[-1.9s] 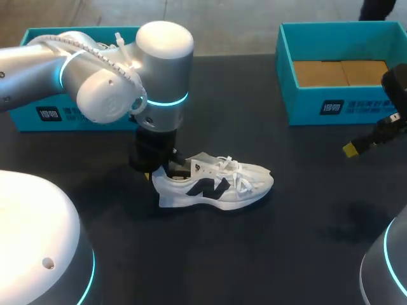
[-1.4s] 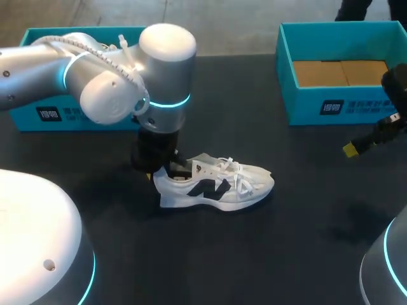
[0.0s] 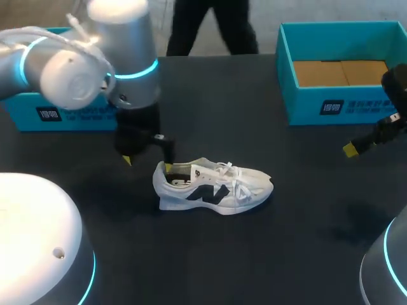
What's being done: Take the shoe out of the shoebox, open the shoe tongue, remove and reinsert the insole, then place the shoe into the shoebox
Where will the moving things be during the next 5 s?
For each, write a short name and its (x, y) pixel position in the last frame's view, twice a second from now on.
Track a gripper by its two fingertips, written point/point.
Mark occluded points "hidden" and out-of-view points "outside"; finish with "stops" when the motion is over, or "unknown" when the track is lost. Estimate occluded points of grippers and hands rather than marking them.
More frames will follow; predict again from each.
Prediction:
robot's left gripper: (165, 168)/(133, 162) (154, 164)/(121, 163) (153, 165)/(120, 163) (156, 164)/(121, 173) (141, 162)/(110, 182) (126, 165)/(103, 193) (118, 170)/(99, 200) (117, 172)/(100, 202) (119, 168)/(107, 197) (117, 170)/(110, 198) (112, 174)/(107, 201)

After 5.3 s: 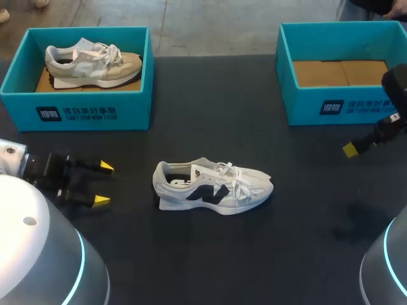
robot's left gripper: (112, 173)/(109, 199) (113, 168)/(110, 194) (116, 168)/(113, 195) (118, 169)/(115, 196) (137, 168)/(134, 195) (153, 170)/(150, 197) (164, 171)/(161, 198) (169, 171)/(167, 198) (173, 173)/(170, 199) (175, 175)/(172, 199) (175, 175)/(172, 199)

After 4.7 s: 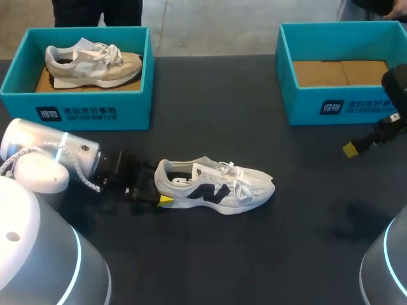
robot's right gripper: (348, 153)/(371, 141) (348, 153)/(371, 141) (316, 133)/(347, 127) (278, 121)/(314, 118) (244, 118)/(282, 115) (223, 127)/(261, 126) (218, 128)/(256, 126) (216, 125)/(255, 125) (196, 135)/(235, 137) (180, 147)/(218, 148) (177, 161)/(213, 161)

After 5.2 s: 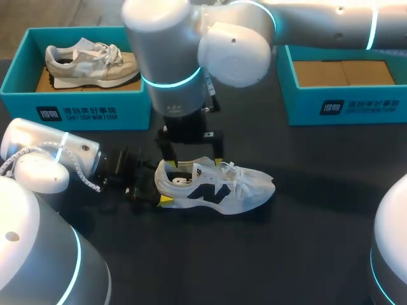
robot's right gripper: (178, 165)/(214, 164) (182, 169)/(217, 166) (186, 175)/(219, 171) (190, 182)/(222, 177) (195, 184)/(225, 178) (208, 180)/(219, 177) (218, 174)/(219, 174) (230, 173)/(231, 173) (240, 173)/(241, 173) (245, 176)/(247, 176) (250, 182)/(259, 183)

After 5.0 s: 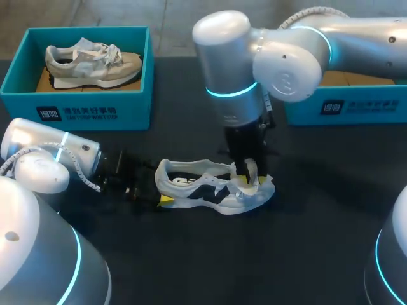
robot's right gripper: (250, 182)/(259, 183) (253, 184)/(266, 185) (253, 185)/(267, 186) (255, 177)/(273, 178) (233, 157)/(269, 156) (203, 150)/(238, 136) (186, 154)/(214, 130) (189, 163)/(205, 134) (195, 162)/(210, 133) (204, 168)/(209, 153) (205, 159)/(205, 159)

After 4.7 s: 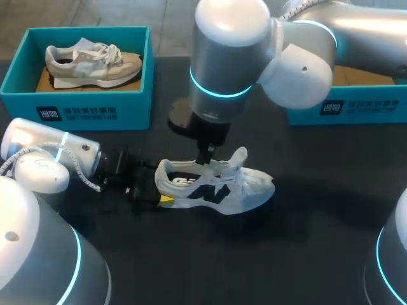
robot's right gripper: (204, 162)/(206, 157) (203, 159)/(203, 159) (196, 163)/(196, 163) (197, 171)/(197, 171) (198, 178)/(198, 178) (200, 183)/(202, 178) (198, 184)/(201, 175) (197, 185)/(200, 175) (200, 183)/(200, 183) (201, 183)/(201, 183) (207, 175)/(207, 174)

